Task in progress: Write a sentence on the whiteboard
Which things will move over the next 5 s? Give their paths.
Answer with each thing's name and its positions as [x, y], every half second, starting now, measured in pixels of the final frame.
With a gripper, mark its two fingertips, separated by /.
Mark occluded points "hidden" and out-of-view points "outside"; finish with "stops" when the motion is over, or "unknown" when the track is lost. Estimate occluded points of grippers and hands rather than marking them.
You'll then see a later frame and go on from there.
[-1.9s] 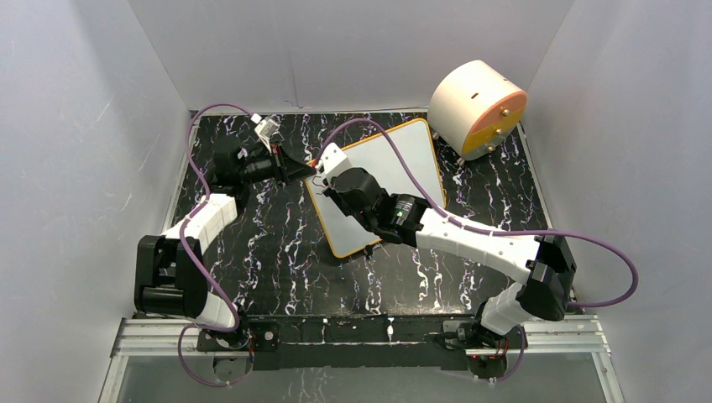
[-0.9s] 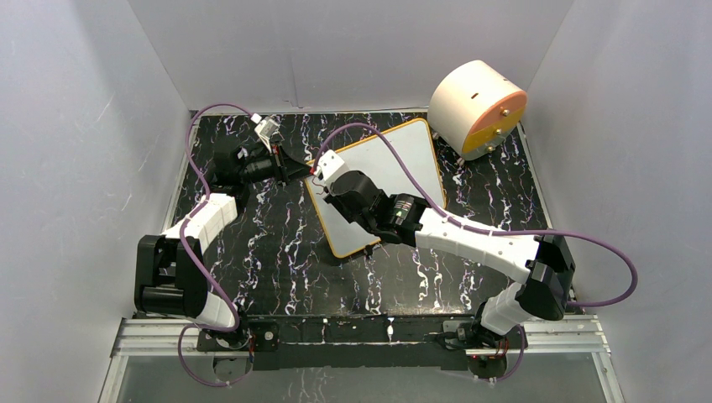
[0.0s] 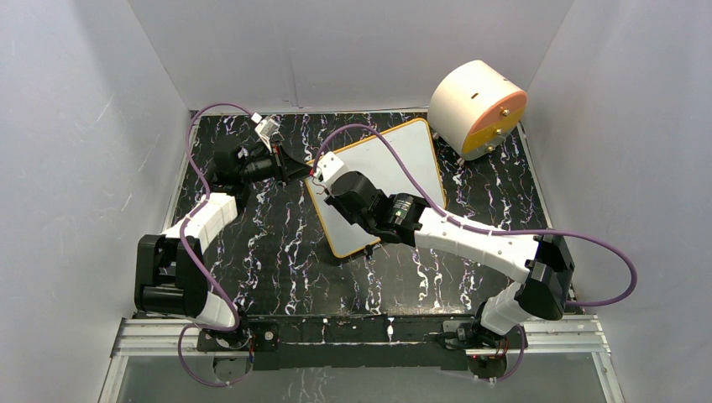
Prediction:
marker with red cap: [323, 184] [323, 183] [324, 182] [330, 179] [333, 177] [335, 176] [338, 174] stops
robot's right gripper: [345, 199]/[347, 197] [346, 198]/[348, 196] [346, 194]/[348, 192] [349, 189]/[351, 187] [352, 189]/[355, 187] [351, 189]/[354, 188] [356, 188]/[358, 186] [357, 187]/[359, 185] [358, 186]/[360, 184] stops

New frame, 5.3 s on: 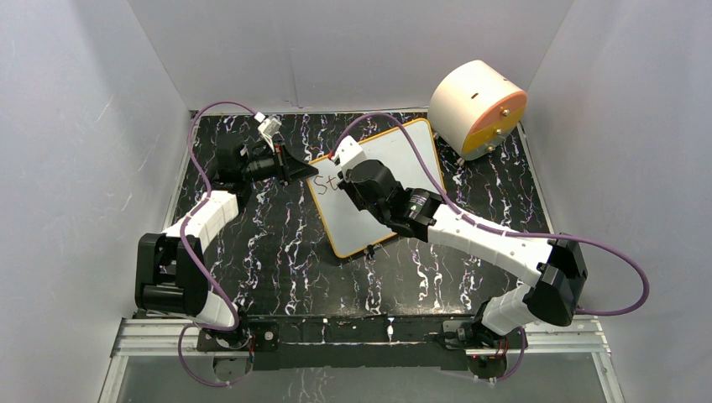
robot's right gripper: [353, 183]/[355, 181] [352, 189]/[354, 187] [354, 193]/[357, 191] [357, 192]/[360, 190] [363, 189]/[366, 188] [363, 181]/[365, 179] [362, 181]/[365, 179] [362, 179]/[364, 177] [367, 192]/[369, 190] [367, 194]/[369, 192] [364, 177]/[366, 175]

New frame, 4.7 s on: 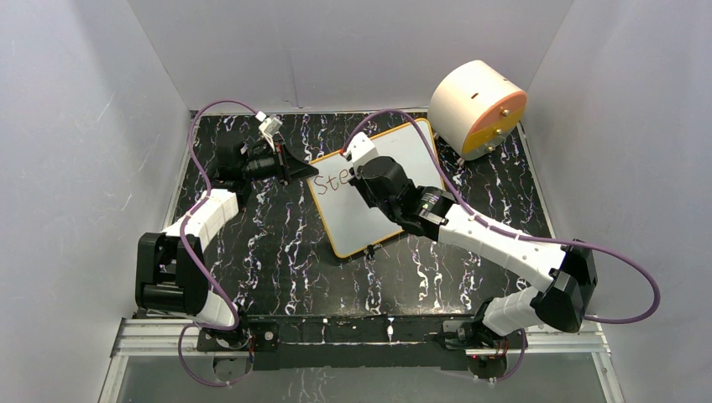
marker with red cap: [349, 167] [349, 166] [348, 166] [351, 164] [354, 166] [354, 169] [354, 170] [363, 167] [377, 162] [387, 157] [385, 151]
robot's right gripper: [364, 180]/[366, 178] [363, 178]/[365, 176] [363, 178]/[365, 176] [366, 177]/[369, 175] [371, 181]/[373, 179] [369, 186]/[371, 185] [367, 188]/[369, 186] [382, 184]/[384, 183] [393, 181]/[396, 179] [397, 172]/[400, 170] [394, 165]/[397, 163]

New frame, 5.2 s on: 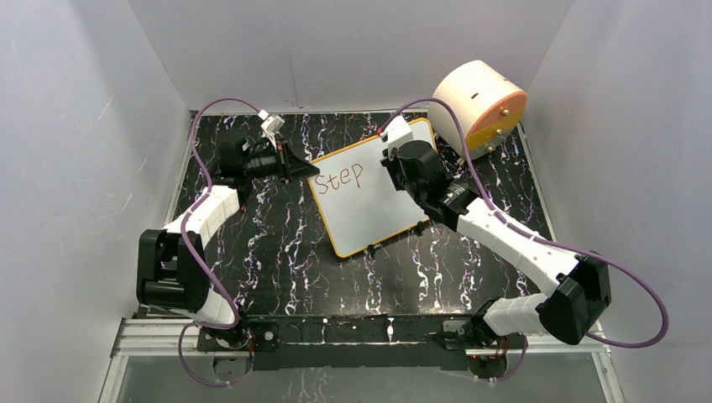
robot's right gripper: [393, 164]/[396, 163] [390, 162]/[392, 161] [392, 174]/[394, 173] [392, 187]/[394, 185] [393, 172]/[395, 171] [389, 171]/[391, 170] [389, 172]/[391, 170] [393, 169]/[396, 168] stops

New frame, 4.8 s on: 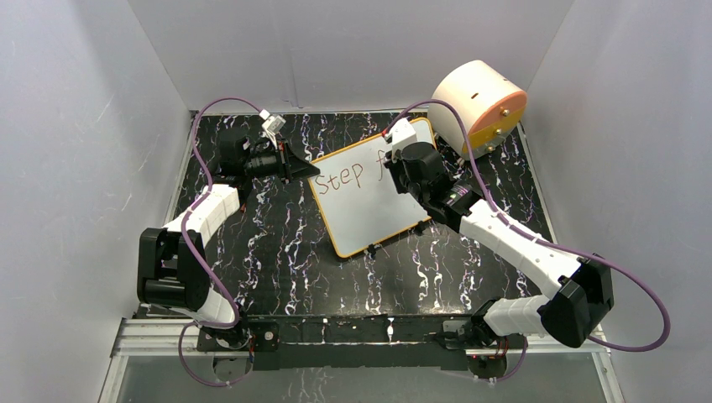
robot's right gripper: [395, 169]/[397, 167] [395, 173]/[398, 171] [400, 176]/[402, 175] [402, 173]/[405, 171] [400, 166]/[403, 165] [397, 167]/[399, 166] [394, 169]/[397, 168] [402, 167]/[405, 165] stops

